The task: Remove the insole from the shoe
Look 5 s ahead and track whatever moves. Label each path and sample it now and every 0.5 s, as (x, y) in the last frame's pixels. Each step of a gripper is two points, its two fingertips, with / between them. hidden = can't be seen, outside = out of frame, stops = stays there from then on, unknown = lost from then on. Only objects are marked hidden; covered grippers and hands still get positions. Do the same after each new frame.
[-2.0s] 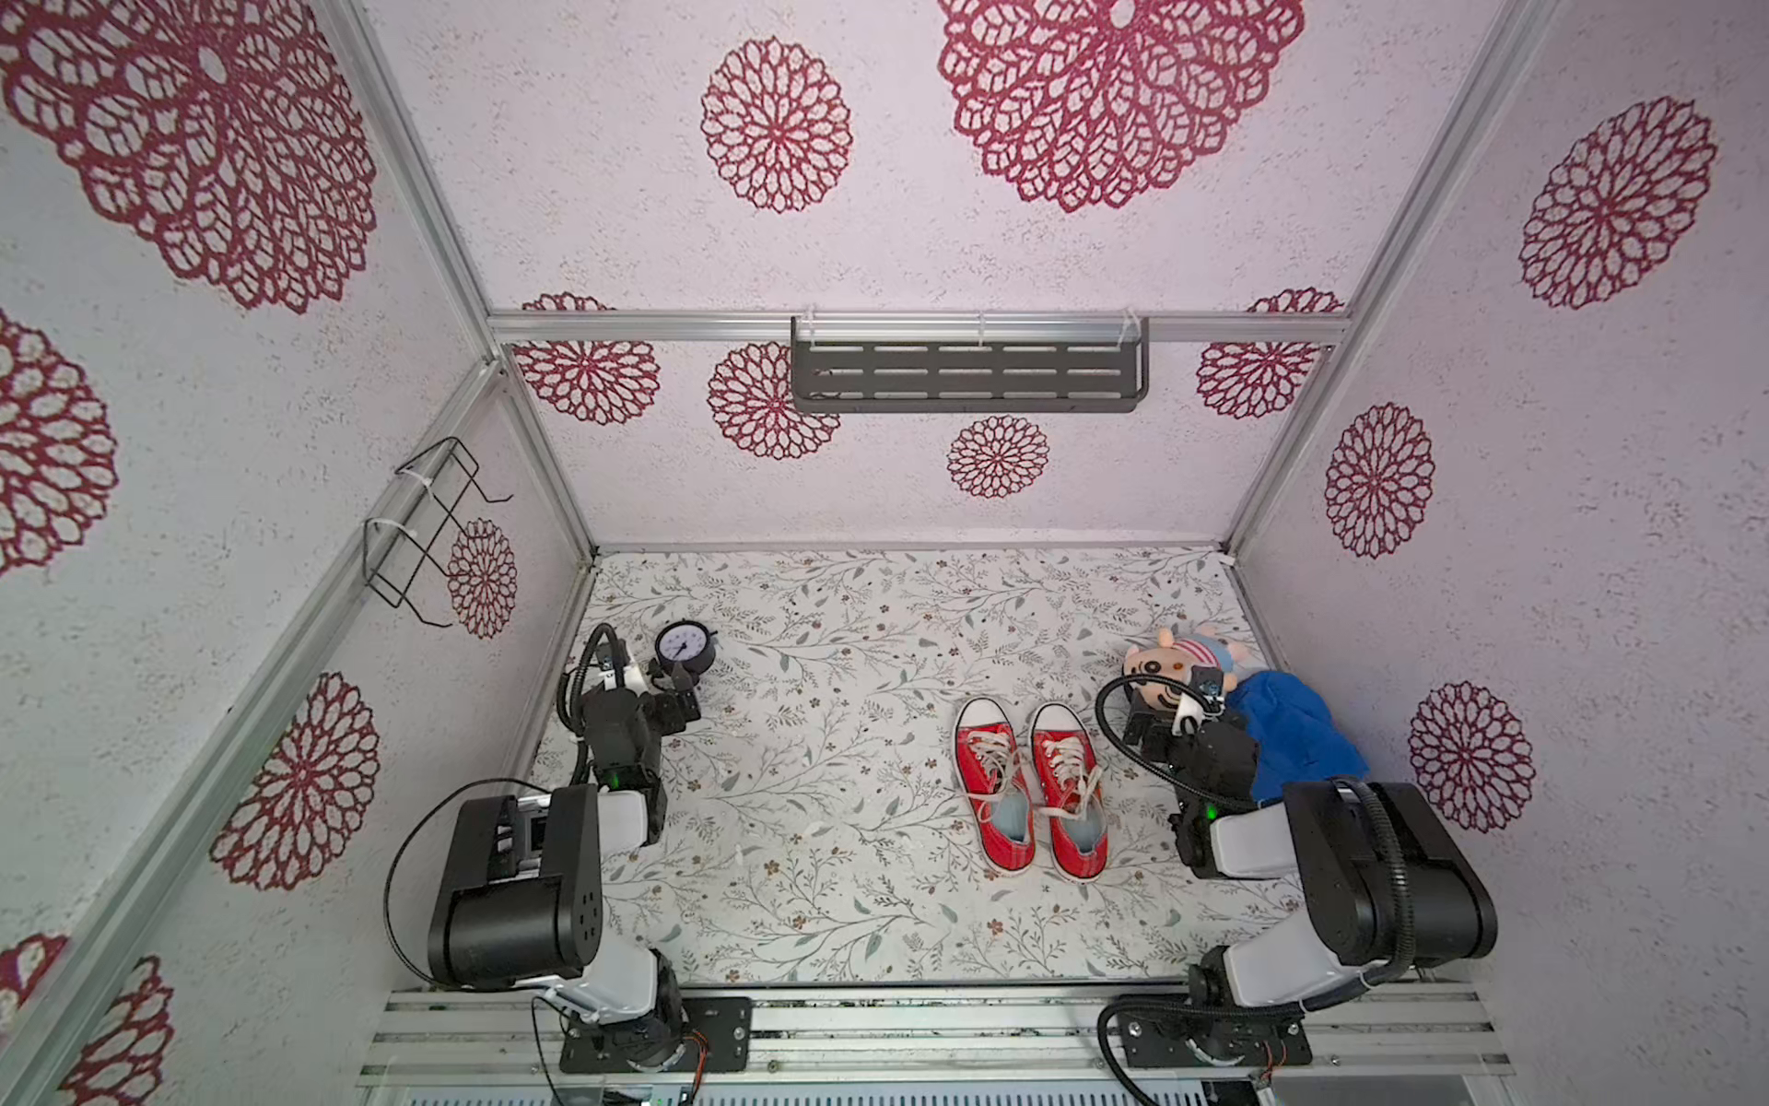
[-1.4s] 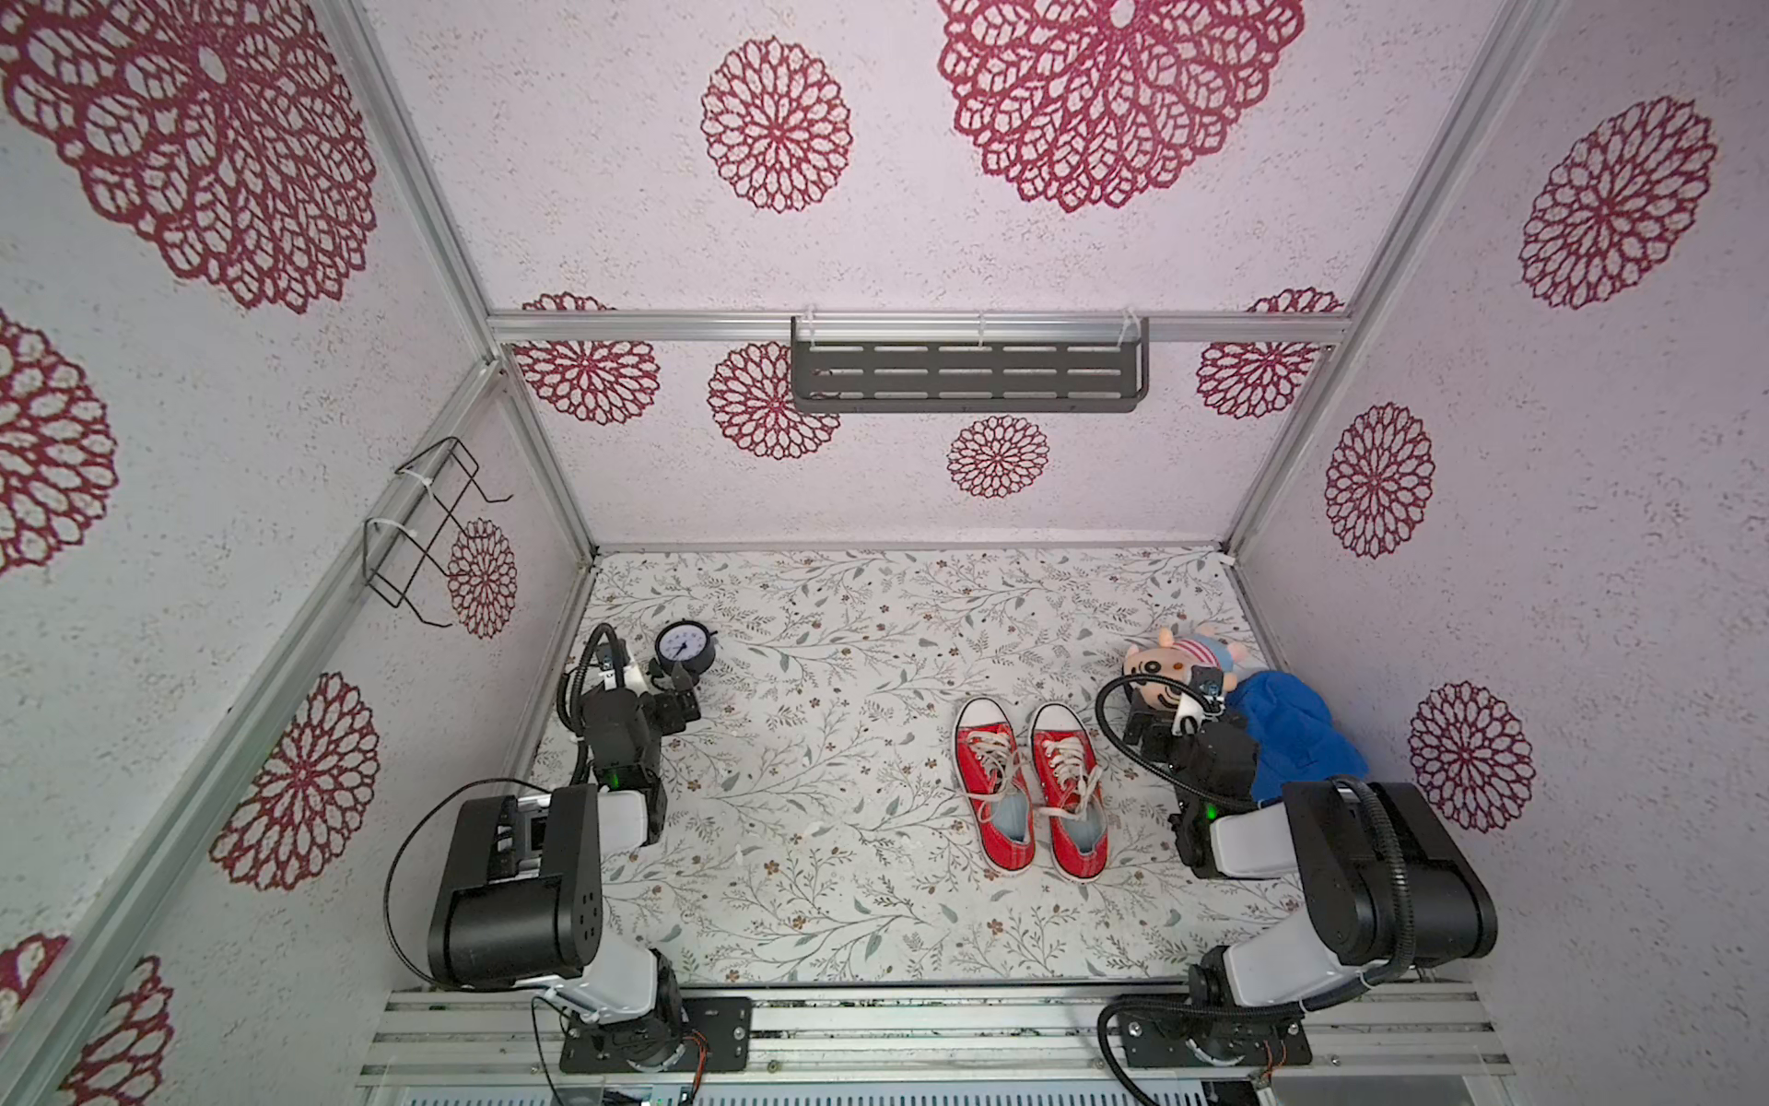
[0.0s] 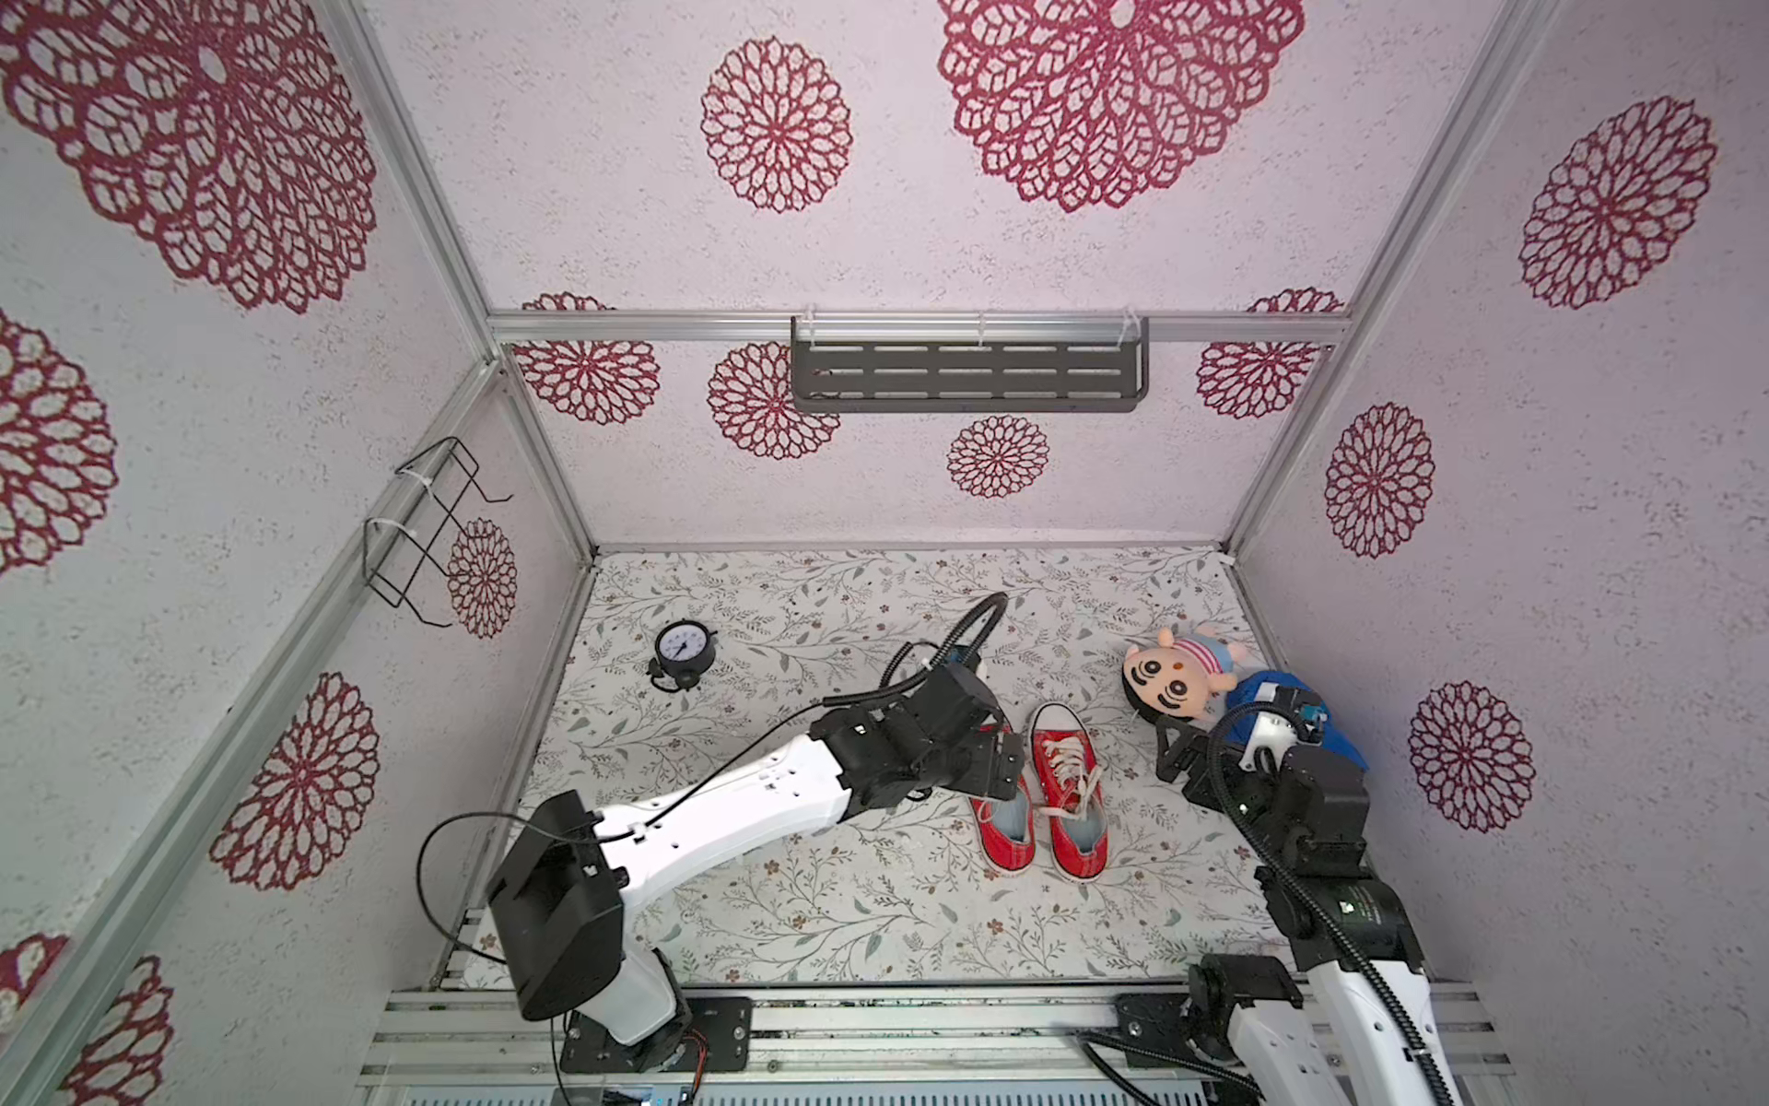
red canvas sneaker: (995, 782) (995, 782) (995, 782) (903, 746) (838, 727) (846, 734) stops
light blue insole: (995, 788) (995, 788) (995, 788) (903, 752) (838, 733) (846, 740) stops
robot's left gripper: (946, 744)/(1020, 758) (972, 765)/(1042, 781) (988, 775)/(995, 777) (876, 697)/(882, 698) (843, 723)/(847, 724) (822, 680)/(881, 690) (775, 756)/(823, 760) (780, 768)/(809, 776) (782, 756)/(808, 770) (797, 756)/(814, 768) (795, 730)/(798, 732)
robot's right gripper: (1159, 723)/(1225, 747) (1156, 732)/(1222, 758) (1153, 740)/(1219, 768) (1147, 735)/(1212, 761) (1140, 731)/(1201, 759) (1134, 733)/(1193, 761) (1045, 739)/(1098, 746) (997, 727)/(1048, 724) (997, 728)/(1048, 722) (997, 728)/(1048, 722) (982, 733)/(1032, 724)

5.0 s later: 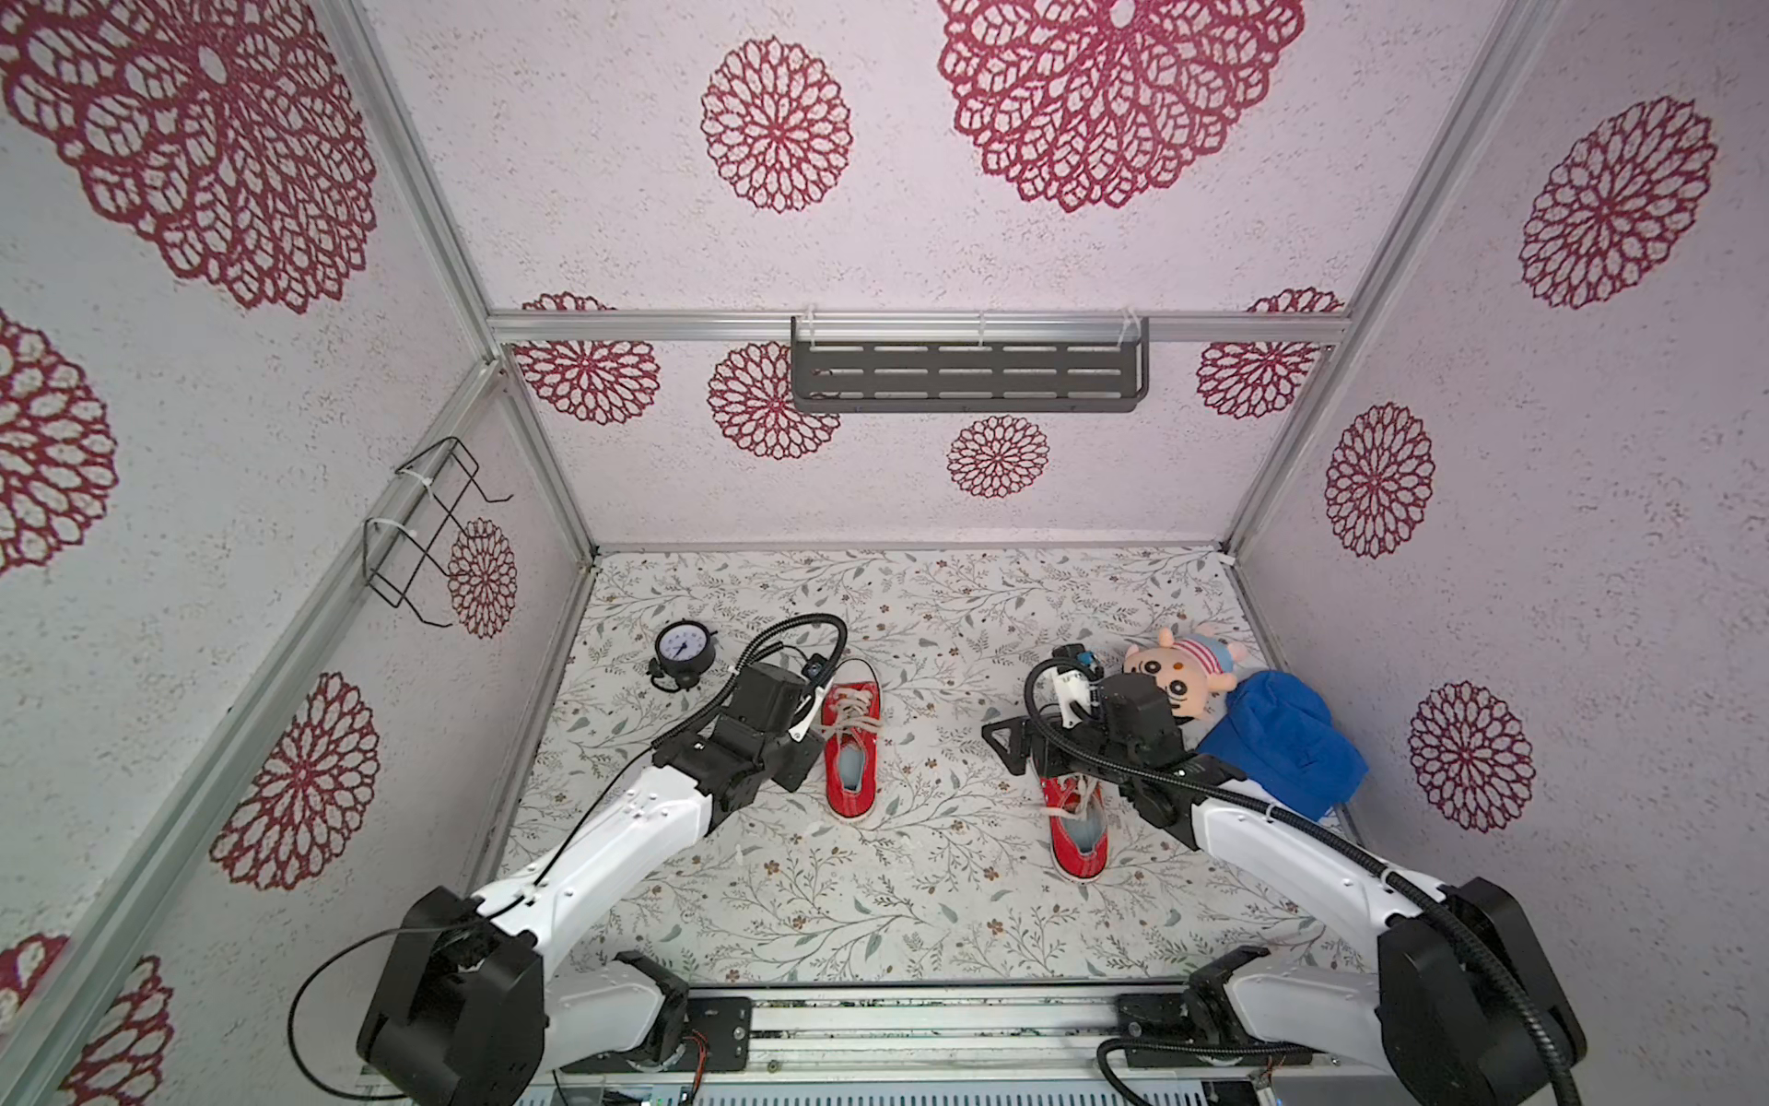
robot's left gripper: (795, 730)/(798, 732) (825, 699)/(827, 701) (783, 627)/(786, 628) (752, 618)/(755, 618) (748, 625)/(751, 625) (742, 639)/(745, 639) (744, 639)/(747, 639) (728, 660)/(731, 660) (711, 723)/(724, 718) (714, 733)/(752, 719) (815, 771)/(845, 763)
robot's right gripper: (982, 733)/(1032, 724) (861, 762)/(911, 751) (866, 769)/(917, 760) (872, 772)/(924, 755) (867, 788)/(887, 722) (831, 790)/(823, 738) (831, 770)/(824, 746) (831, 729)/(831, 726) (873, 682)/(879, 674) (892, 697)/(923, 671) (860, 759)/(887, 734)

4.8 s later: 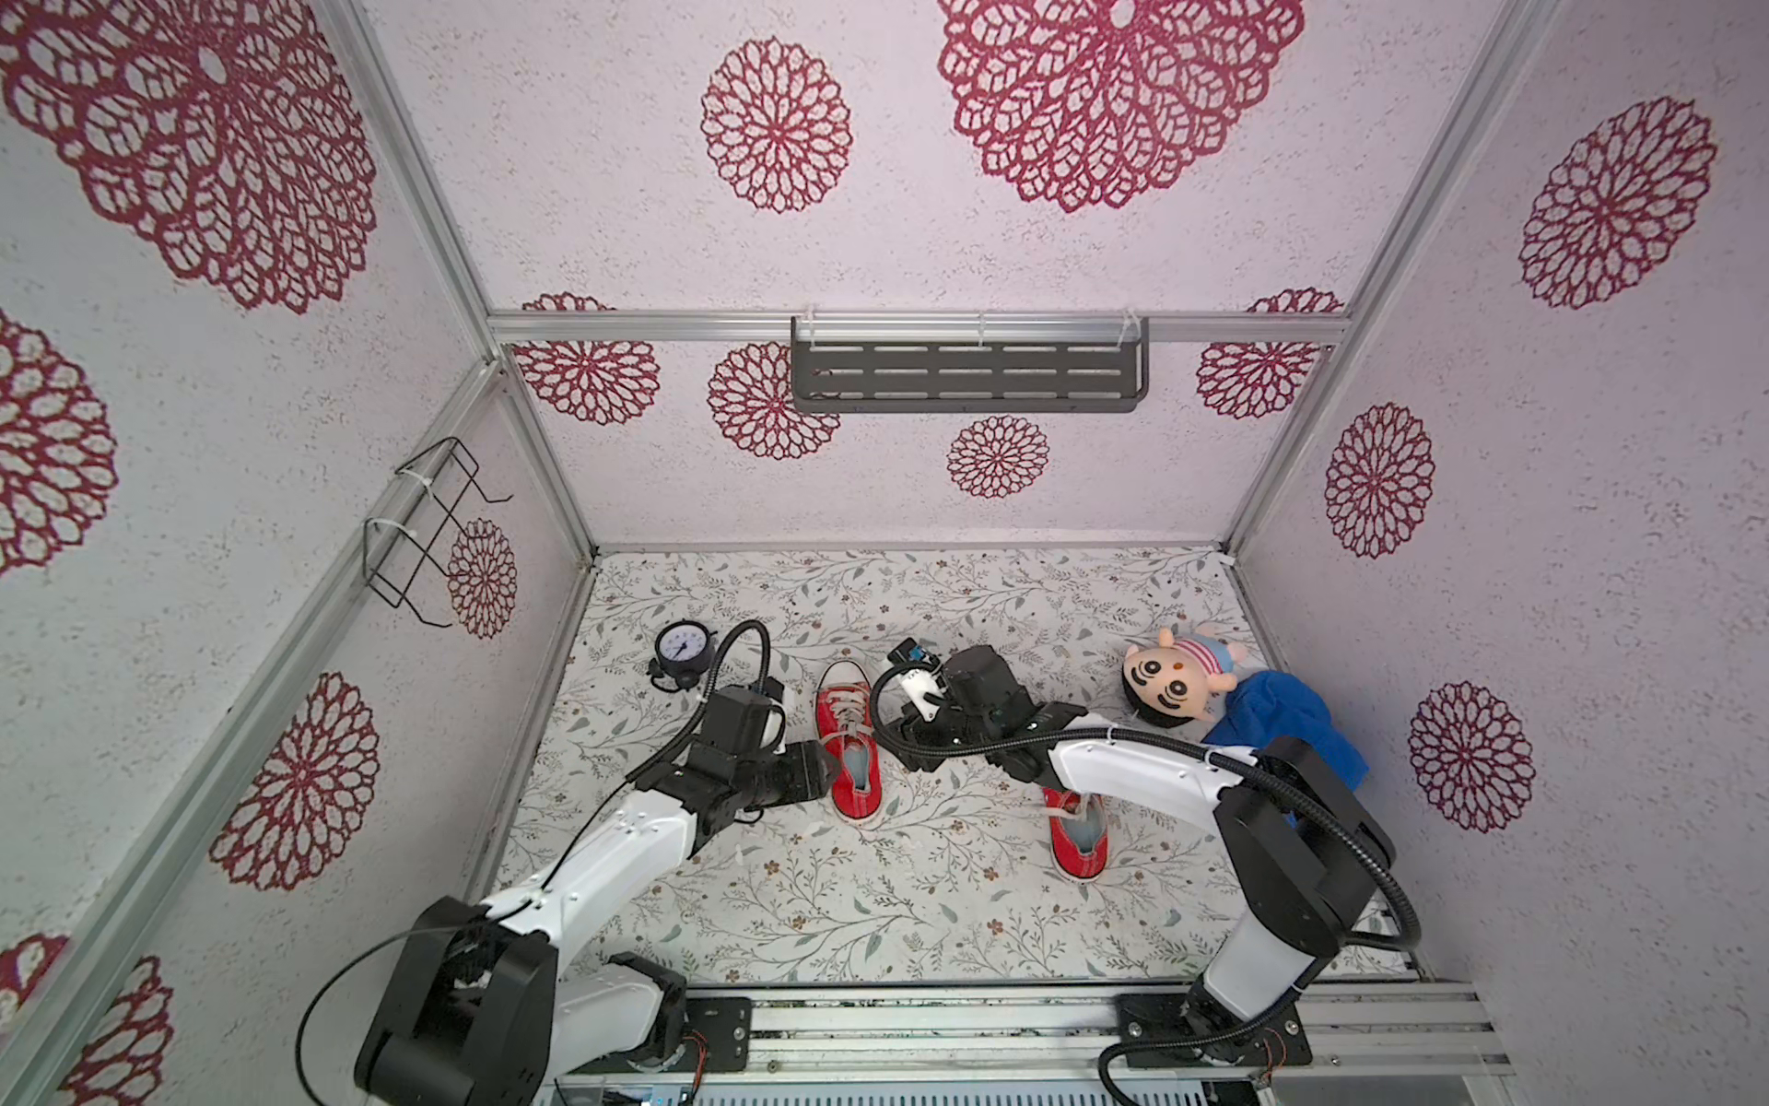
robot's left gripper: (806, 773)/(838, 766) (822, 761)/(851, 754) (832, 751)/(839, 749) (837, 749)/(840, 748) (832, 761)/(835, 760) (839, 760)/(842, 759) stops
robot's right gripper: (873, 738)/(901, 714) (854, 757)/(880, 735) (849, 741)/(878, 719) (853, 724)/(885, 701) (949, 681)/(981, 665) (894, 712)/(932, 693) (868, 737)/(892, 741) (883, 747)/(885, 747) (952, 728)/(956, 729) (1021, 720)/(1043, 717) (903, 713)/(933, 710)

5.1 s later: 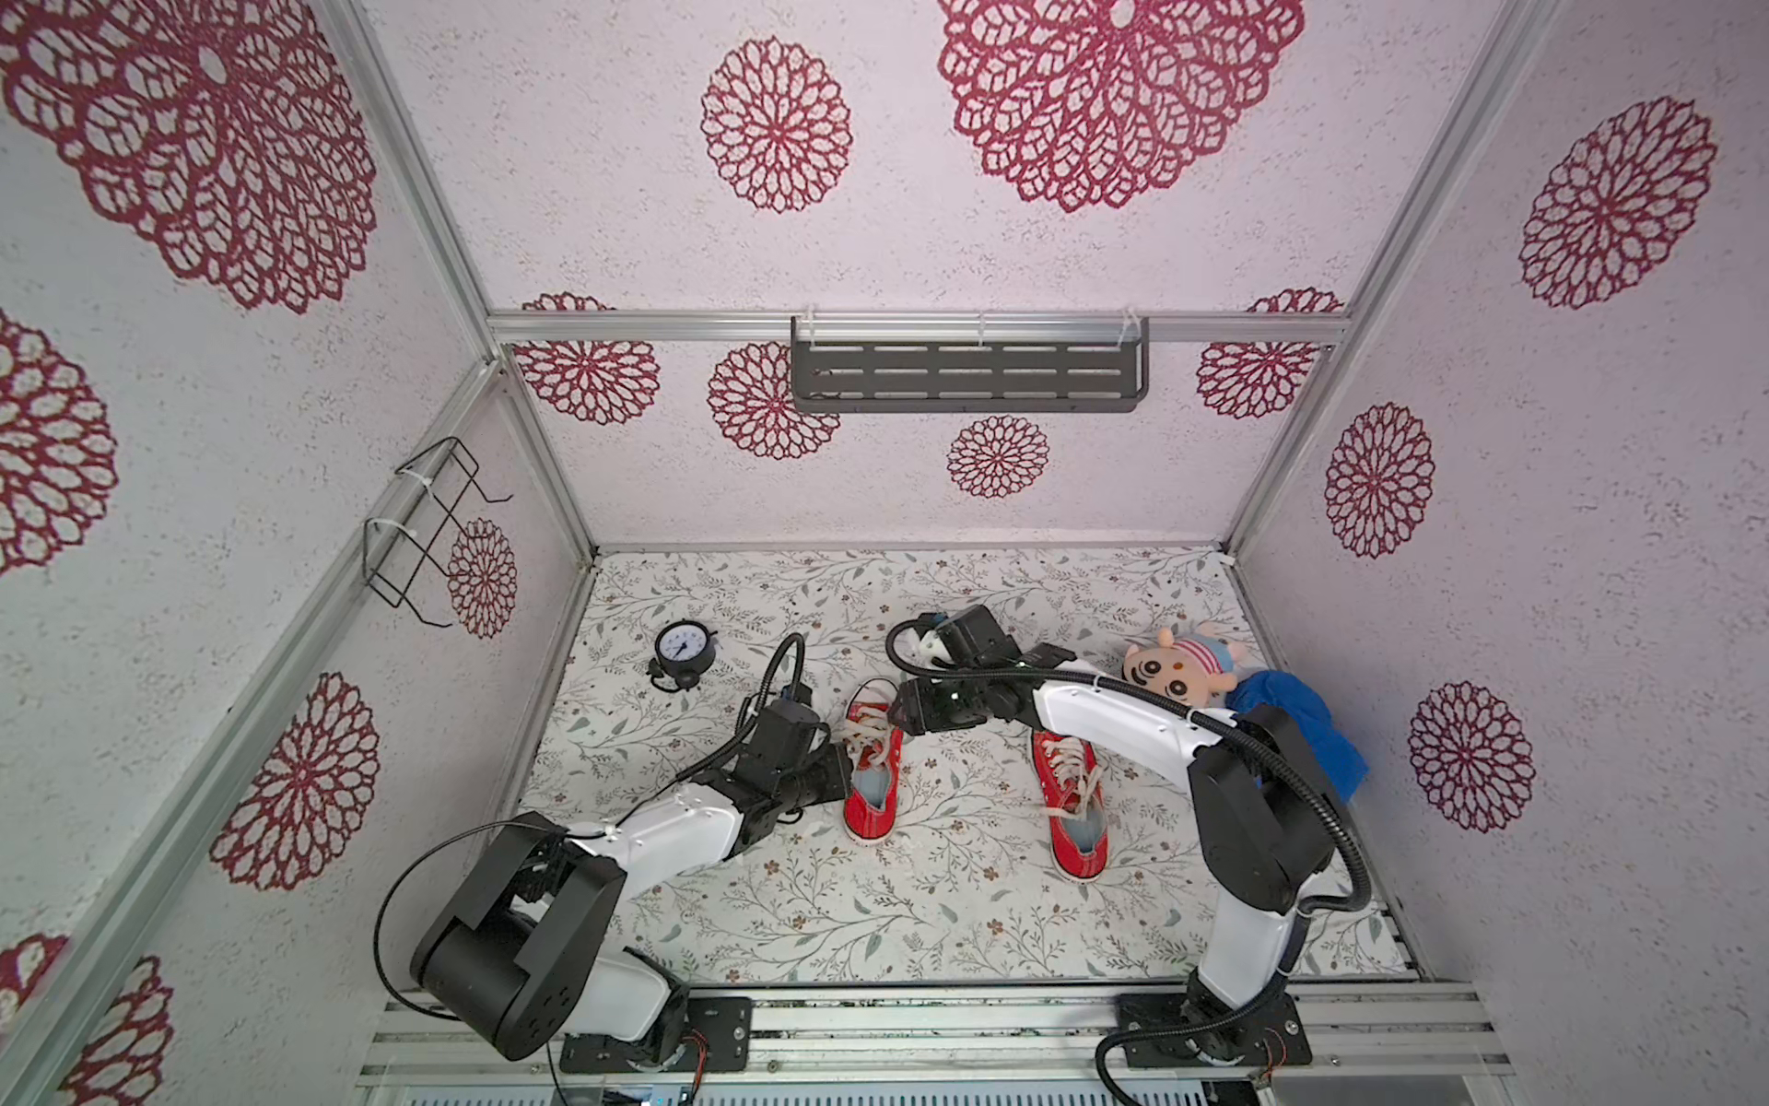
robot's left gripper: (848, 767)/(851, 766) (849, 767)/(852, 766) (842, 766)/(845, 765) (838, 770)/(841, 769) (849, 771)/(851, 770) (846, 777)/(849, 776) (840, 783)/(843, 782) (824, 775)/(859, 769) (799, 721)/(840, 702) (843, 702)/(867, 689) (856, 691)/(865, 687)
robot's right gripper: (888, 717)/(919, 714) (891, 736)/(922, 730) (975, 720)/(1005, 708) (1060, 675)/(1098, 663) (867, 775)/(907, 762) (906, 777)/(922, 772) (915, 779)/(918, 778) (902, 782)/(904, 781) (903, 782)/(905, 781) (904, 782)/(907, 781) (910, 780)/(928, 777)

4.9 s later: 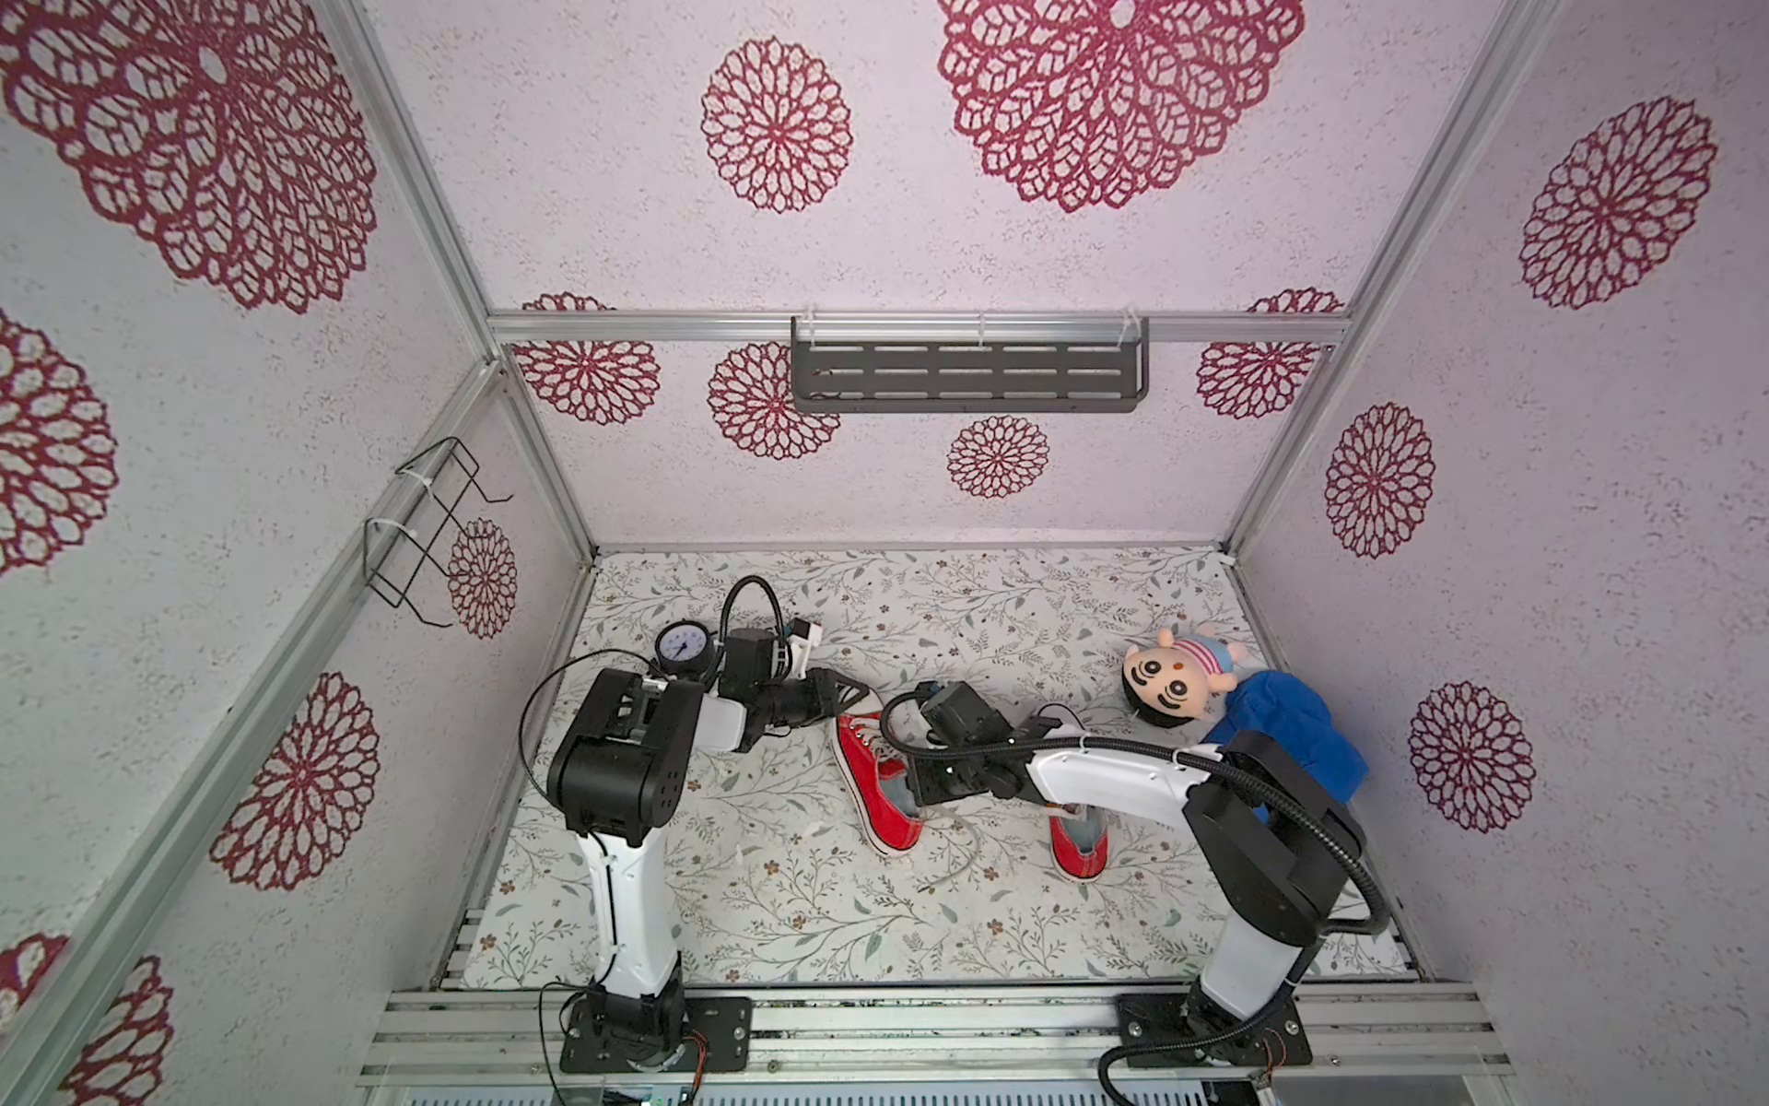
red canvas sneaker: (876, 771) (871, 749) (871, 749) (871, 749) (871, 749) (871, 749) (871, 749) (871, 724) (877, 726) (872, 707) (873, 709)
light blue insole: (882, 771) (879, 755) (879, 755) (879, 755) (879, 755) (879, 755) (879, 755) (876, 733) stops
robot's left gripper: (857, 695)/(867, 691) (854, 654)/(866, 659) (854, 658)/(867, 664) (862, 659)/(874, 667) (863, 659)/(875, 668) (865, 659)/(877, 668) (861, 656)/(874, 665) (849, 632)/(866, 645) (858, 642)/(875, 658) (853, 620)/(871, 635) (859, 610)/(877, 625)
robot's right gripper: (908, 781)/(916, 780) (920, 762)/(937, 757) (889, 811)/(896, 810) (885, 787)/(904, 782) (880, 779)/(899, 774) (881, 779)/(896, 772) (892, 770)/(893, 769) (898, 750)/(900, 751) (923, 769)/(925, 769) (890, 733)/(891, 734) (899, 728)/(900, 729)

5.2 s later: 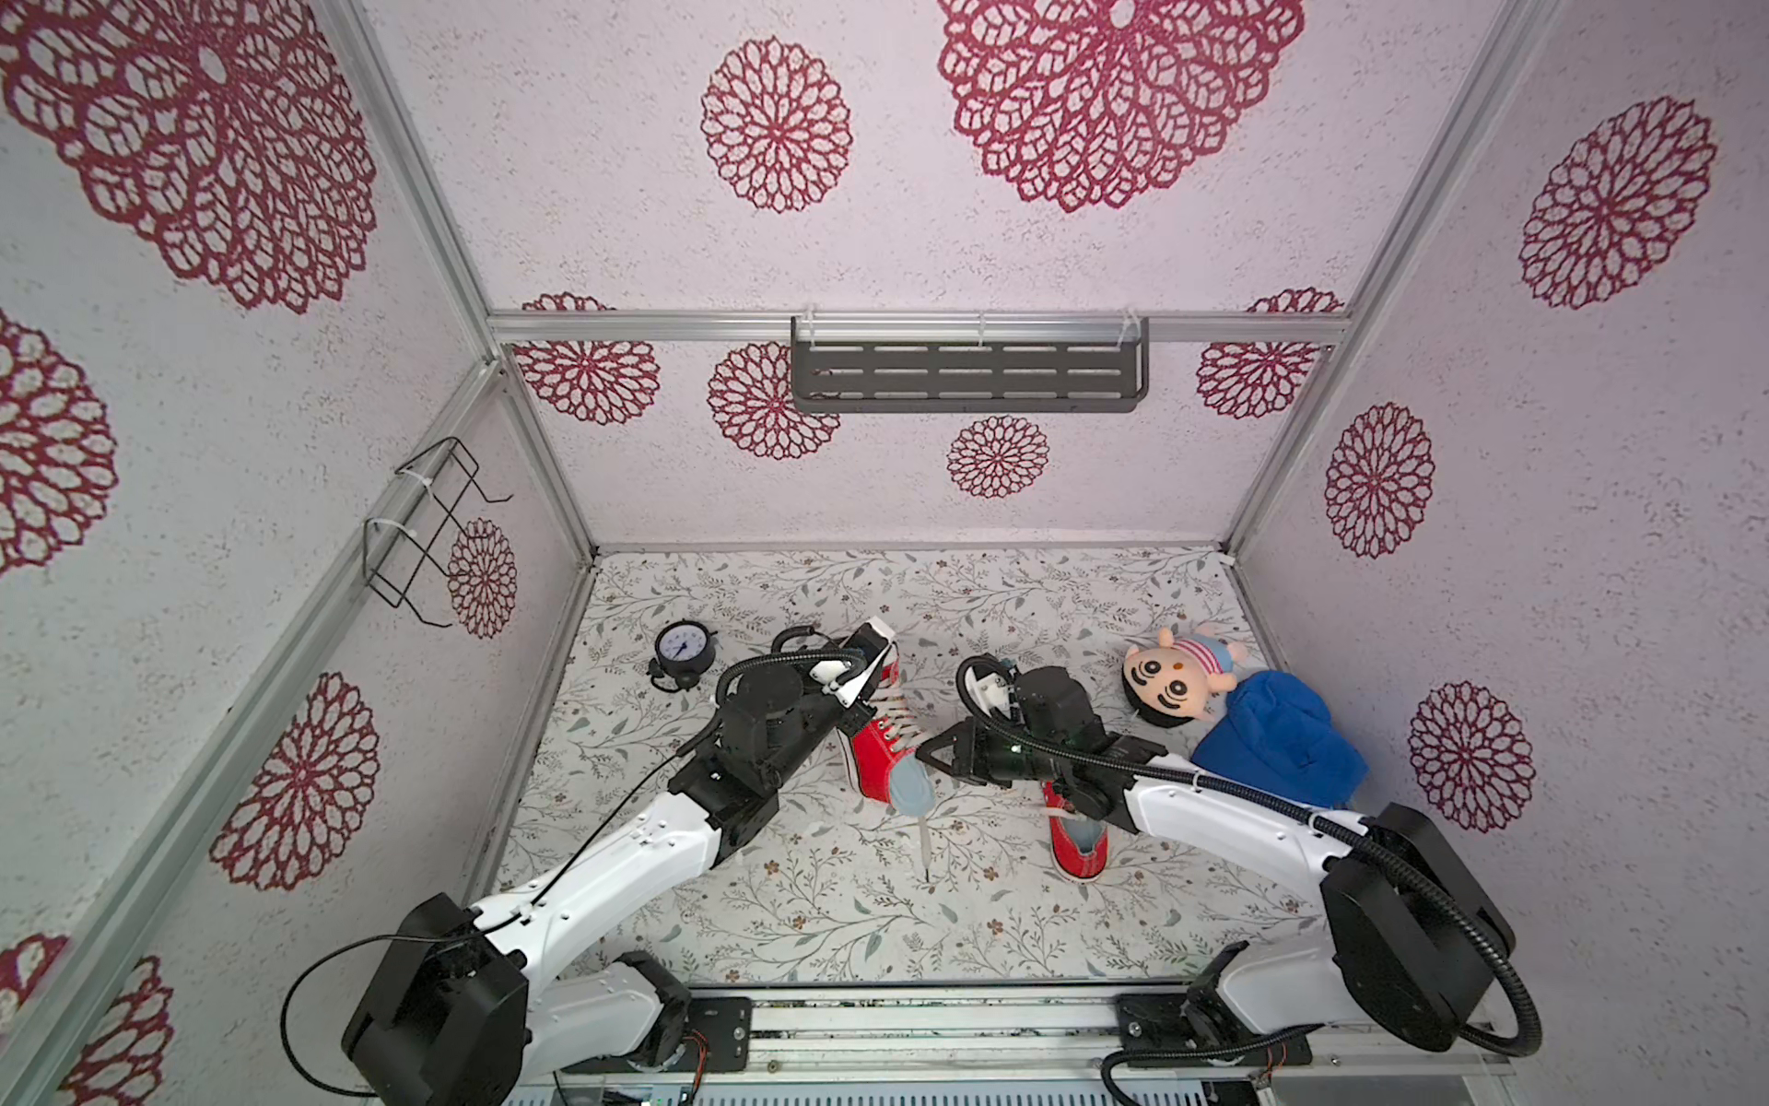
red canvas sneaker: (876, 719) (830, 721) (814, 718) (804, 712) (791, 702) (815, 655) stops
light blue insole: (887, 741) (844, 736) (827, 734) (841, 748) (884, 780) (984, 680) (981, 691) (954, 724) (892, 778) (863, 823) (854, 838)
robot's left gripper: (862, 629)/(880, 644) (821, 645)/(839, 657) (796, 637)/(814, 647) (794, 634)/(812, 644) (754, 618)/(770, 622) (792, 571)/(803, 574) (788, 580)/(801, 577) (764, 546)/(795, 541) (713, 538)/(762, 544) (679, 606)/(739, 608) (676, 619)/(740, 620)
robot's right gripper: (919, 753)/(921, 754) (928, 803)/(948, 796) (877, 779)/(893, 771) (874, 774)/(875, 773) (950, 823)/(952, 823) (1025, 767)/(1026, 767) (1023, 771)/(1023, 771) (1017, 785)/(1019, 786) (924, 857)/(925, 858) (889, 897)/(898, 906) (970, 805)/(1005, 820)

